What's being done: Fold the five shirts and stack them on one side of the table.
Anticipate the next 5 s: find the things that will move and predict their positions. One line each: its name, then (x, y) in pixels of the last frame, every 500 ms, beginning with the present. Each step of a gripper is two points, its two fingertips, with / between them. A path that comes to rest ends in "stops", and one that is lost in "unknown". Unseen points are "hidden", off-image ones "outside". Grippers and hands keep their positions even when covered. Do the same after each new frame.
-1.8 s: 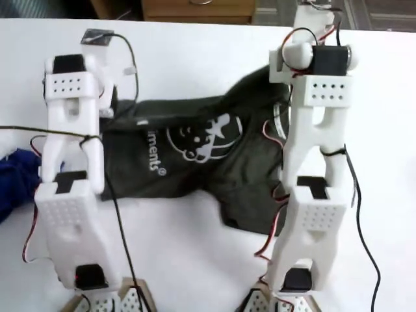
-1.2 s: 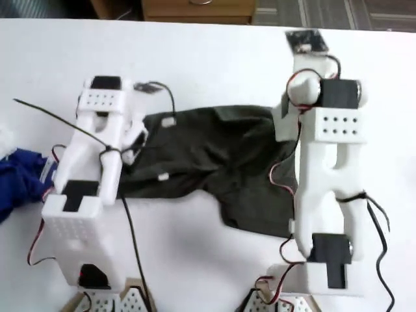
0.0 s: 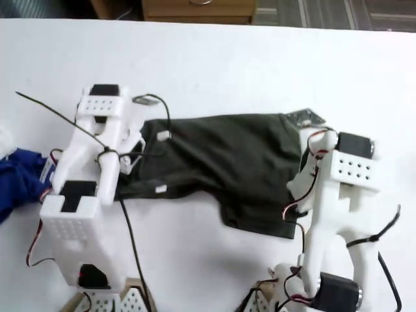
dark green T-shirt: (211, 166) (209, 166) (208, 167) (206, 167) (205, 166) (205, 164) (205, 162) (203, 161) (203, 161) (202, 160) (201, 159)
left gripper: (120, 187)/(116, 185) (116, 181)/(101, 177) (114, 162)/(102, 160) (111, 143)/(103, 142) (110, 132)/(104, 132) (110, 126)/(104, 126) (106, 121)/(101, 121) (98, 113)/(92, 113) (107, 119)/(102, 119) (116, 129)/(111, 129) (105, 122)/(100, 122)
right gripper: (297, 208)/(301, 207) (296, 207)/(305, 204) (288, 178)/(296, 175) (281, 148)/(287, 146) (279, 132)/(284, 131) (280, 126)/(286, 124) (285, 121)/(290, 120) (294, 114)/(299, 113) (286, 116)/(291, 114) (278, 122)/(284, 121) (290, 115)/(295, 114)

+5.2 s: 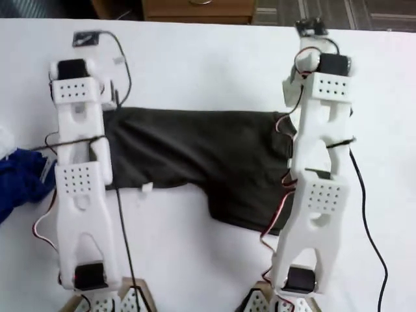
left gripper: (101, 118)/(96, 118) (89, 112)/(84, 112) (78, 155)/(72, 154) (65, 180)/(58, 179) (51, 205)/(45, 204) (53, 224)/(46, 224) (54, 229)/(48, 229) (75, 220)/(68, 220) (95, 211)/(88, 210) (103, 202)/(97, 201) (108, 192)/(103, 190)
right gripper: (294, 112)/(299, 111) (309, 107)/(315, 106) (317, 138)/(322, 136) (321, 172)/(327, 171) (326, 207)/(332, 205) (322, 229)/(328, 226) (317, 230)/(323, 226) (309, 217)/(314, 213) (293, 200)/(298, 196) (252, 181)/(257, 177) (226, 159)/(230, 155)

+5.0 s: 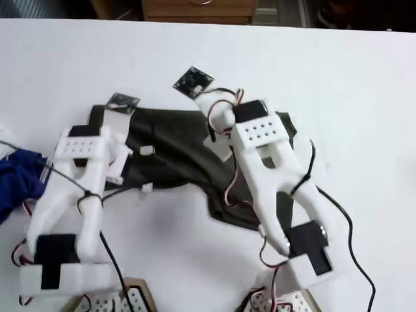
left gripper: (108, 192)/(103, 190) (109, 191)/(104, 190) (109, 191)/(104, 190) (109, 191)/(104, 190) (109, 191)/(104, 190) (107, 183)/(101, 182) (111, 175)/(106, 174) (116, 170)/(111, 169) (109, 174)/(104, 173) (88, 175)/(83, 175) (69, 178)/(63, 178)
right gripper: (226, 159)/(230, 155) (232, 156)/(236, 153) (242, 148)/(247, 144) (260, 138)/(264, 134) (267, 137)/(272, 134) (267, 139)/(271, 135) (269, 129)/(274, 126) (273, 120)/(278, 117) (273, 122)/(278, 119) (242, 126)/(247, 123) (211, 133)/(216, 130)

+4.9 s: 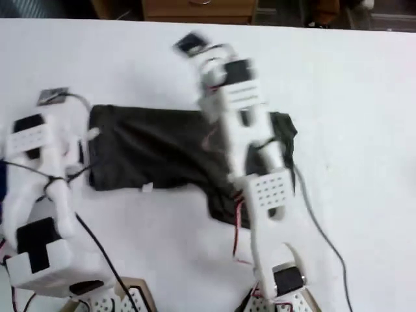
left gripper: (71, 176)/(66, 176) (60, 185)/(55, 186) (48, 194)/(44, 195) (42, 200)/(38, 202) (43, 202)/(39, 204) (47, 206)/(42, 207) (52, 209)/(48, 210) (56, 208)/(52, 209) (58, 211)/(54, 212) (67, 225)/(63, 226) (71, 229)/(66, 231)
right gripper: (217, 129)/(222, 126) (189, 150)/(193, 147) (161, 171)/(165, 168) (165, 171)/(169, 168) (217, 141)/(222, 138) (254, 123)/(259, 120) (262, 126)/(267, 123) (269, 126)/(273, 124) (279, 116)/(283, 113) (288, 118)/(293, 115) (294, 163)/(299, 160)

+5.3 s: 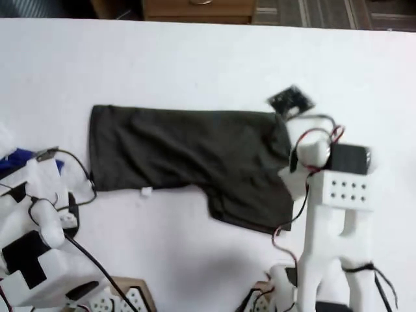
right gripper: (296, 196)/(302, 193) (311, 225)/(316, 221) (304, 255)/(309, 252) (296, 257)/(302, 253) (281, 250)/(287, 244) (257, 239)/(269, 229) (250, 232)/(265, 221) (248, 227)/(263, 215) (247, 225)/(261, 215) (247, 225)/(258, 216) (246, 228)/(258, 217)

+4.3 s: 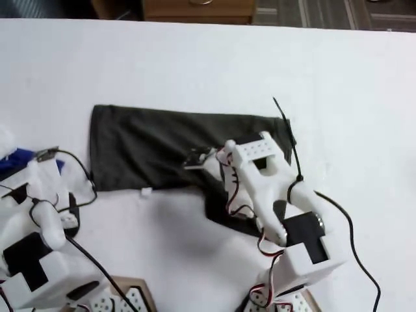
left gripper: (72, 230)/(67, 231) (72, 230)/(67, 231) (72, 230)/(67, 231) (72, 230)/(67, 231) (72, 230)/(67, 231) (72, 230)/(67, 231) (72, 230)/(67, 231) (72, 230)/(67, 231) (72, 230)/(67, 231) (72, 230)/(67, 231) (84, 211)/(79, 211)
right gripper: (247, 224)/(257, 216) (246, 227)/(258, 217) (245, 229)/(258, 217) (245, 231)/(258, 219) (245, 231)/(254, 222) (243, 216)/(247, 214) (240, 194)/(244, 192) (243, 175)/(247, 172) (254, 153)/(258, 150) (271, 136)/(275, 134) (280, 127)/(283, 125)

